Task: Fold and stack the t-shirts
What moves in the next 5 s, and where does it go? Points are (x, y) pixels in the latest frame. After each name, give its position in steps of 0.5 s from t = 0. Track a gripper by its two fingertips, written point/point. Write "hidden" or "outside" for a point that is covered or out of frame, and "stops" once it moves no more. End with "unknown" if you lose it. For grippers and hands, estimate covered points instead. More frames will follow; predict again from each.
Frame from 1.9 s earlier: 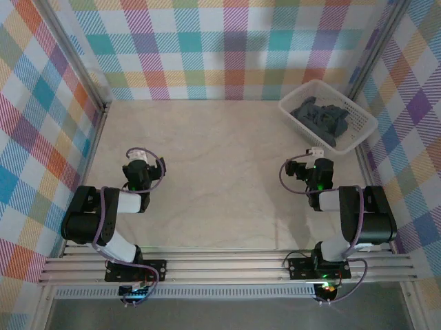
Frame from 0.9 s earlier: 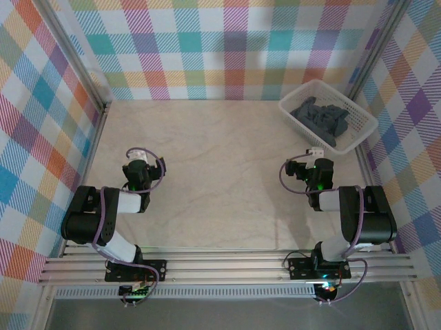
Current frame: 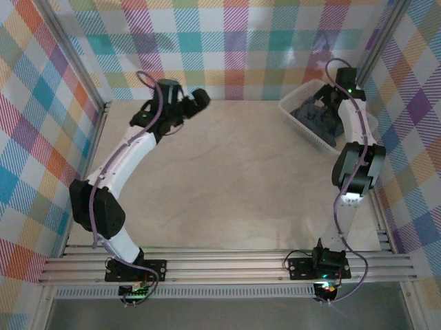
dark blue-grey t-shirt: (321, 120) (317, 107) (313, 94) (310, 82) (267, 120) (225, 158) (207, 173) (207, 171) (189, 167) (182, 166) (197, 168)
robot's left gripper: (185, 111)/(204, 98) (209, 123)/(230, 113) (206, 125)/(227, 116) (188, 130)/(212, 121) (159, 131)/(185, 119) (161, 157)/(183, 148) (213, 177)/(233, 179) (210, 178)/(211, 179) (160, 177)/(160, 177) (130, 182)/(131, 182) (131, 186)/(131, 186)
robot's right gripper: (323, 97)/(339, 113) (321, 123)/(321, 123) (336, 71)/(336, 72) (323, 7)/(324, 7) (226, 54)/(226, 54) (220, 124)/(231, 130) (266, 145)/(278, 153) (260, 152)/(270, 161) (230, 171)/(239, 184) (242, 161)/(242, 161) (265, 140)/(265, 140)

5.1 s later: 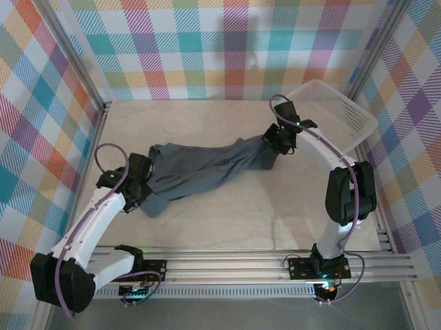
dark blue-grey t-shirt: (201, 168) (202, 170) (203, 172) (201, 167) (203, 164) (207, 161) (210, 158) (210, 157) (210, 157) (201, 161) (196, 179)
robot's left gripper: (135, 198)/(135, 198) (137, 213)/(137, 212) (144, 182)/(145, 181) (145, 143)/(145, 143) (117, 100)/(117, 99) (67, 71)/(67, 71) (147, 79)/(157, 67) (173, 167)/(183, 156) (185, 196)/(194, 189) (168, 195)/(168, 195) (135, 198)/(135, 197)
robot's right gripper: (269, 143)/(270, 143) (265, 170)/(276, 176) (247, 172)/(257, 178) (249, 166)/(249, 166) (259, 103)/(259, 103) (282, 99)/(282, 99) (250, 124)/(257, 130) (236, 160)/(245, 160) (233, 177)/(241, 175) (240, 165)/(240, 165) (244, 141)/(244, 141)

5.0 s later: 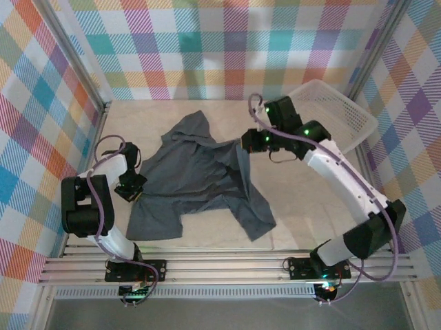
dark blue-grey t-shirt: (196, 179) (203, 171) (203, 172) (203, 172) (205, 171) (213, 160) (215, 159) (217, 158) stops
robot's left gripper: (135, 198)/(135, 198) (144, 187)/(145, 186) (147, 188)/(147, 188) (147, 189)/(147, 188) (155, 188)/(155, 188) (153, 191)/(161, 184) (161, 208)/(172, 200) (166, 205)/(179, 198) (168, 188)/(174, 180) (172, 190)/(177, 184) (174, 185)/(174, 185)
robot's right gripper: (244, 142)/(244, 142) (269, 99)/(277, 103) (266, 166)/(280, 171) (259, 211)/(267, 214) (284, 181)/(284, 181) (285, 137)/(285, 137) (282, 141)/(282, 141) (283, 147)/(284, 147) (290, 163)/(290, 163) (289, 162)/(289, 162) (287, 161)/(287, 161)

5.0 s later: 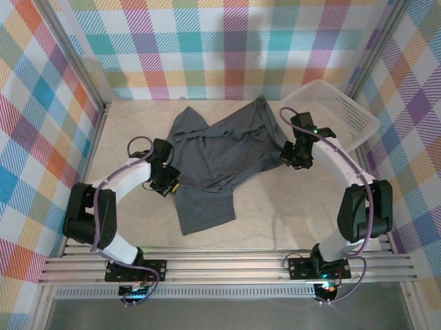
dark blue-grey t-shirt: (219, 158) (218, 131) (183, 115) (184, 142) (187, 144) (191, 147) (193, 149) (193, 152) (198, 156) (196, 159) (193, 161)
robot's left gripper: (175, 187)/(175, 187) (158, 117)/(158, 117) (77, 68)/(77, 67) (91, 42)/(91, 42) (92, 36)/(92, 35) (109, 130)/(109, 125) (143, 182)/(147, 170) (156, 176)/(159, 170) (155, 184)/(159, 178) (141, 184)/(147, 177) (152, 208)/(163, 200)
robot's right gripper: (288, 162)/(288, 162) (280, 107)/(280, 107) (312, 69)/(312, 69) (282, 51)/(282, 51) (293, 24)/(293, 24) (305, 92)/(306, 93) (282, 152)/(290, 158) (255, 151)/(261, 154) (267, 172)/(275, 175) (265, 172)/(273, 176) (267, 168)/(278, 174)

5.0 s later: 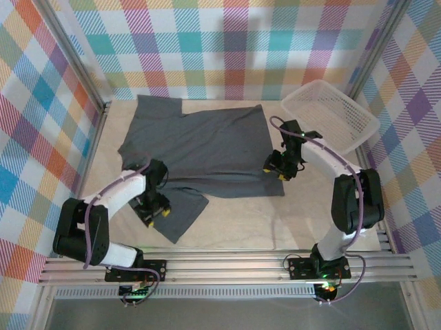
dark blue-grey t-shirt: (193, 161) (193, 161) (191, 162) (190, 164) (192, 167) (193, 162) (194, 157) (193, 153) (193, 148) stops
robot's left gripper: (152, 223)/(164, 215) (168, 236)/(176, 230) (159, 240)/(160, 240) (154, 244)/(154, 244) (150, 243)/(151, 243) (155, 201)/(155, 201) (145, 163)/(146, 162) (135, 155)/(135, 154) (135, 149)/(135, 148) (134, 151)/(141, 143) (134, 179)/(137, 174)
robot's right gripper: (267, 171)/(277, 176) (266, 186)/(277, 192) (278, 193)/(287, 199) (282, 197)/(283, 197) (284, 204)/(284, 204) (282, 186)/(282, 186) (278, 167)/(278, 167) (276, 155)/(276, 155) (275, 150)/(275, 150) (269, 147)/(276, 152) (270, 158)/(275, 161)

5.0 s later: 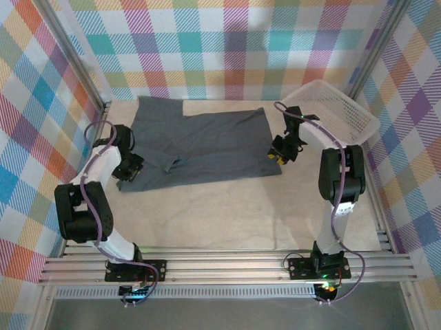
dark blue-grey t-shirt: (193, 146) (194, 149) (202, 168) (205, 177) stops
robot's left gripper: (133, 177)/(137, 173) (141, 182)/(143, 179) (143, 208)/(145, 205) (144, 199)/(148, 193) (172, 207)/(176, 189) (177, 200)/(177, 184) (186, 162)/(187, 160) (174, 175)/(179, 167) (161, 180)/(168, 174) (172, 176)/(176, 167) (172, 186)/(173, 178)
robot's right gripper: (271, 157)/(276, 161) (267, 162)/(272, 165) (281, 195)/(286, 197) (274, 182)/(285, 188) (255, 165)/(264, 171) (254, 165)/(263, 172) (254, 166)/(263, 172) (254, 167)/(263, 174) (250, 163)/(258, 169) stops

